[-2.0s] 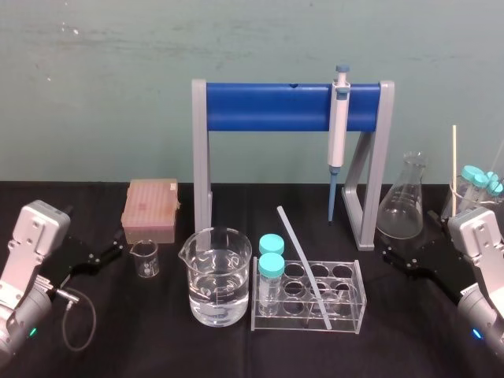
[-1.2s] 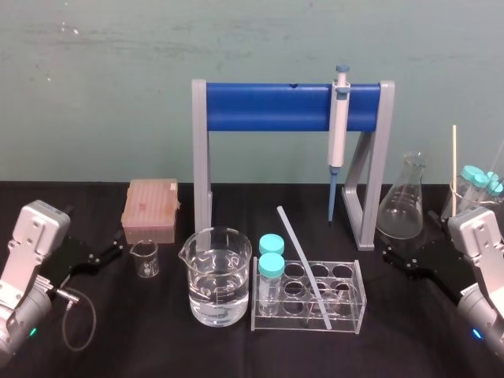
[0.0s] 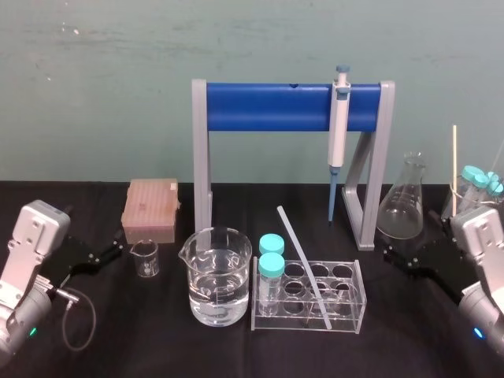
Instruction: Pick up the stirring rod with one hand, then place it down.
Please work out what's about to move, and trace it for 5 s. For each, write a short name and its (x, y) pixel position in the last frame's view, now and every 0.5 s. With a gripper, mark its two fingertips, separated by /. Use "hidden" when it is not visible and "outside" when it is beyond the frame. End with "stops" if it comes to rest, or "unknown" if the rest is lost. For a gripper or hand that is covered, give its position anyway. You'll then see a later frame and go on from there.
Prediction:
white stirring rod: (305, 268) (305, 268) (305, 268) (305, 268) (305, 268) (305, 268) (305, 268) (306, 267) (307, 252) (317, 220) (339, 177)
robot's right gripper: (383, 235)/(426, 214) (342, 178)/(379, 168) (258, 214)/(289, 193) (255, 230)/(288, 211) (259, 238)/(292, 218) (260, 236)/(291, 217) (267, 231)/(284, 221) (277, 228)/(280, 226) (279, 219)/(282, 217) (298, 171)/(302, 168) (344, 90)/(347, 87)

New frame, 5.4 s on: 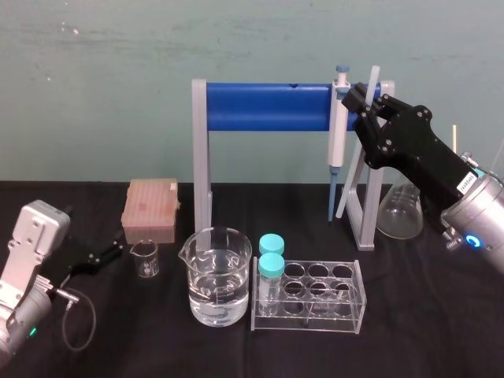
white stirring rod: (358, 142) (359, 145) (361, 148) (361, 150) (360, 151) (359, 153) (355, 164) (337, 206) (323, 233) (317, 244) (314, 252)
robot's right gripper: (347, 91)/(351, 88) (351, 97)/(355, 94) (353, 98)/(356, 96) (350, 98)/(354, 96) (350, 101)/(353, 98) (350, 103)/(353, 100) (345, 112)/(348, 109) (321, 169)/(324, 166) (306, 194)/(309, 191) (296, 213)/(298, 210) (292, 224)/(295, 222)

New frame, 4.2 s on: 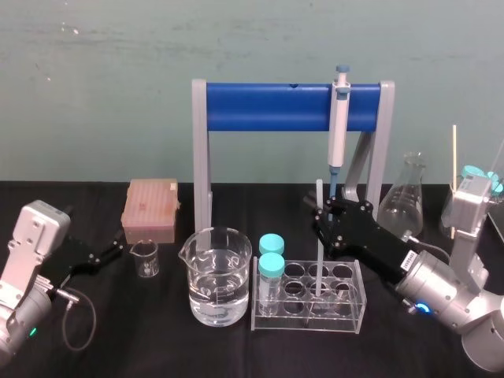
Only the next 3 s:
white stirring rod: (319, 239) (316, 247) (312, 255) (308, 264) (303, 268) stops
robot's right gripper: (302, 199)/(305, 196) (293, 220)/(296, 217) (292, 224)/(295, 221) (286, 226)/(297, 215) (278, 233)/(303, 208) (333, 195)/(372, 180) (384, 225)/(426, 222)

